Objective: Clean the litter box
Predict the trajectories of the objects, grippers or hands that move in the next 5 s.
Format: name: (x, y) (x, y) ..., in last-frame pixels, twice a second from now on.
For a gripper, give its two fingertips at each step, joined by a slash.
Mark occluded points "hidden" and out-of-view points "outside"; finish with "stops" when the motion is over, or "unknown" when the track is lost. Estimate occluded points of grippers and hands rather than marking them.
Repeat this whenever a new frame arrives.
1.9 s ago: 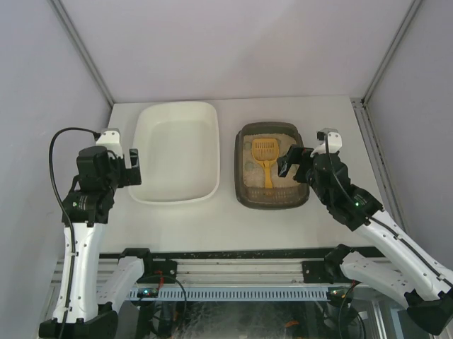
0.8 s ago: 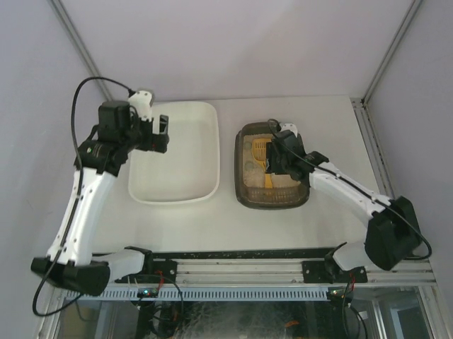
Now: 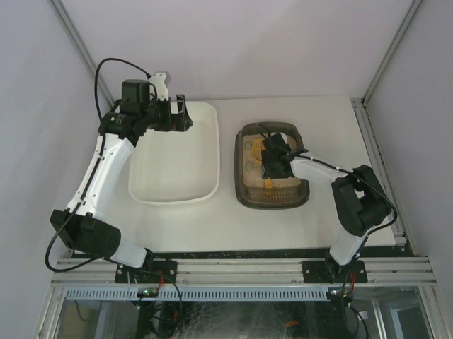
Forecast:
yellow slotted litter scoop: (266, 157) (265, 155) (267, 152) (266, 153) (263, 154) (261, 154) (262, 155) (263, 154) (264, 153) (266, 149) (280, 152)
robot's left gripper: (168, 121)/(191, 122) (167, 124)/(191, 125) (183, 127)/(205, 128) (222, 138)/(239, 139) (234, 137)/(251, 139) (247, 145)/(257, 146) (255, 148)/(255, 148) (257, 145)/(257, 145) (257, 145)/(257, 145) (260, 141)/(260, 141) (250, 143)/(264, 140)
robot's right gripper: (266, 176)/(275, 176) (267, 172)/(270, 172) (270, 167)/(272, 167) (270, 166)/(273, 166) (268, 172)/(270, 172) (265, 173)/(268, 172) (263, 176)/(275, 175) (263, 178)/(272, 179) (260, 177)/(269, 178) (264, 174)/(266, 175) (271, 175)/(272, 176)

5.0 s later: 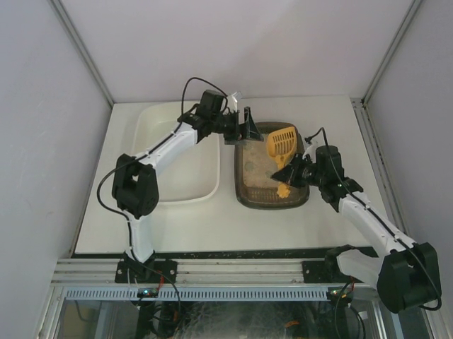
yellow slotted litter scoop: (282, 152) (277, 148) (270, 148) (261, 148) (260, 151) (267, 153) (281, 164) (285, 161) (281, 157) (281, 159) (271, 154)
gray-green litter clump: (248, 146) (248, 146) (248, 146) (248, 146) (248, 148) (256, 149) (272, 159) (277, 153) (273, 153) (273, 153) (262, 146)
robot's left gripper: (247, 143)/(262, 139) (225, 139)/(243, 125) (221, 137)/(236, 122) (208, 138)/(224, 123) (191, 146)/(209, 134) (188, 150)/(207, 138) (172, 148)/(195, 144) (138, 149)/(165, 151) (140, 152)/(166, 158) (140, 152)/(165, 158) (141, 162)/(163, 165)
robot's right gripper: (273, 176)/(273, 177) (272, 169)/(273, 169) (265, 168)/(266, 169) (255, 169)/(256, 169) (247, 170)/(248, 170) (258, 170)/(259, 171) (273, 187)/(274, 188) (273, 181)/(273, 181) (267, 180)/(267, 180) (270, 178)/(271, 179) (267, 174)/(267, 174)

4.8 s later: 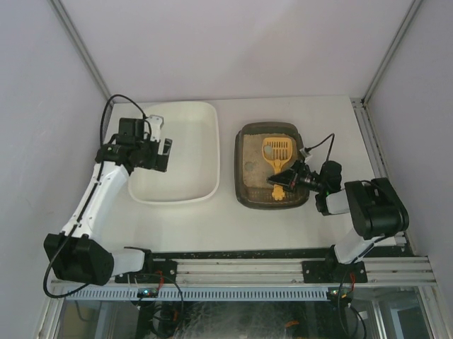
yellow slotted litter scoop: (277, 160) (258, 143) (221, 158) (203, 173) (217, 163) (237, 158) (258, 164) (262, 161) (264, 167) stops
gray-green litter clump: (268, 150) (249, 139) (212, 159) hidden (201, 196) stops
robot's left gripper: (142, 159)/(166, 164) (134, 163)/(154, 161) (123, 161)/(144, 156) (123, 163)/(143, 157) (119, 164)/(142, 158) (161, 142)/(185, 142) (199, 133)/(222, 129) (198, 132)/(221, 126) (192, 134)/(214, 128) (185, 135)/(207, 129) (183, 134)/(205, 128)
robot's right gripper: (267, 178)/(267, 179) (252, 173)/(252, 173) (222, 187)/(223, 187) (217, 196)/(218, 195) (225, 186)/(226, 185) (275, 180)/(277, 180) (271, 193)/(272, 193) (258, 185)/(259, 185) (263, 190)/(265, 190) (251, 192)/(252, 192) (258, 188)/(259, 188)

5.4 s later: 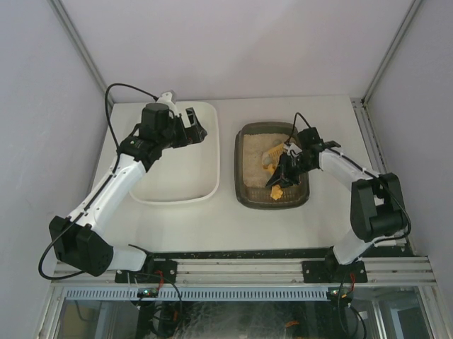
yellow slotted litter scoop: (275, 165) (272, 165) (271, 163) (277, 158) (270, 161) (266, 160) (244, 158) (217, 162) (199, 173) (207, 169) (247, 163)
gray-green litter clump: (266, 160) (264, 159) (264, 156) (270, 152) (263, 155) (261, 154) (236, 152) (210, 159) hidden (155, 199) (156, 199)
robot's left gripper: (182, 137)/(205, 132) (173, 142)/(197, 138) (172, 141)/(196, 138) (171, 142)/(195, 140) (171, 141)/(195, 139) (171, 142)/(195, 144) (151, 141)/(172, 141) (134, 145)/(155, 143) (129, 148)/(148, 143) (128, 148)/(148, 144) (153, 143)/(172, 137)
robot's right gripper: (267, 187)/(268, 187) (268, 187)/(269, 187) (262, 186)/(262, 187) (262, 181)/(262, 181) (262, 182)/(262, 182) (259, 183)/(259, 183) (247, 181)/(247, 182) (212, 185)/(213, 185) (214, 199)/(215, 198) (222, 193)/(223, 192) (271, 166)/(272, 166)

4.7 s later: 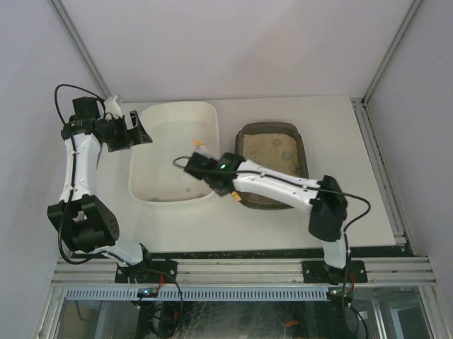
yellow slotted litter scoop: (212, 165) (280, 162) (286, 162) (284, 157) (282, 153) (279, 152) (275, 150) (278, 161) (278, 162) (278, 161) (273, 161)
gray-green litter clump: (277, 143) hidden hidden hidden hidden hidden (270, 145) (271, 153) (271, 154) (271, 157) (266, 158)
robot's left gripper: (131, 146)/(151, 140) (173, 136)/(192, 130) (187, 125)/(205, 114) (186, 126)/(205, 115) (166, 132)/(186, 123) (164, 133)/(184, 123) (161, 137)/(182, 129) (161, 156)/(182, 159) (163, 167)/(184, 175) stops
robot's right gripper: (230, 184)/(231, 183) (282, 180)/(283, 179) (288, 181)/(289, 181) (283, 170)/(284, 171) (278, 173)/(279, 173) (265, 168)/(266, 168) (265, 171)/(266, 172) (265, 187)/(265, 187) (265, 185)/(265, 185) (265, 186)/(266, 186) (261, 185)/(261, 185)

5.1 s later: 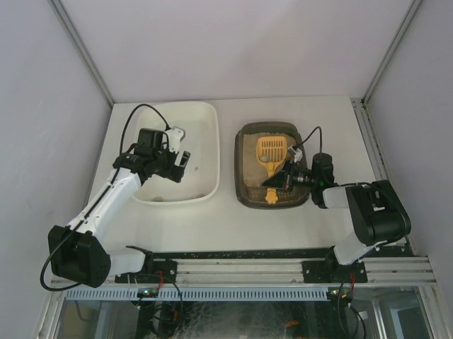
yellow slotted litter scoop: (271, 161) (259, 157) (223, 157) (201, 172) (195, 177) (252, 150) (283, 161) (286, 162) (288, 162) (288, 161) (286, 159)
gray-green litter clump: (264, 158) (252, 156) (216, 158) hidden (162, 170) (156, 151) (164, 146) stops
robot's left gripper: (161, 164)/(182, 174) (140, 162)/(162, 166) (136, 161)/(157, 159) (114, 160)/(136, 152) (110, 157)/(133, 149) (128, 152)/(151, 149) (145, 153)/(164, 143) (149, 150)/(167, 140) stops
robot's right gripper: (262, 183)/(262, 183) (250, 182)/(251, 183) (223, 188)/(224, 188) (212, 197)/(213, 196) (222, 190)/(223, 189) (258, 171)/(259, 170) (288, 184)/(290, 184) (291, 183)/(292, 182) (295, 180)/(297, 180) (286, 183)/(288, 182) (276, 180)/(278, 180)

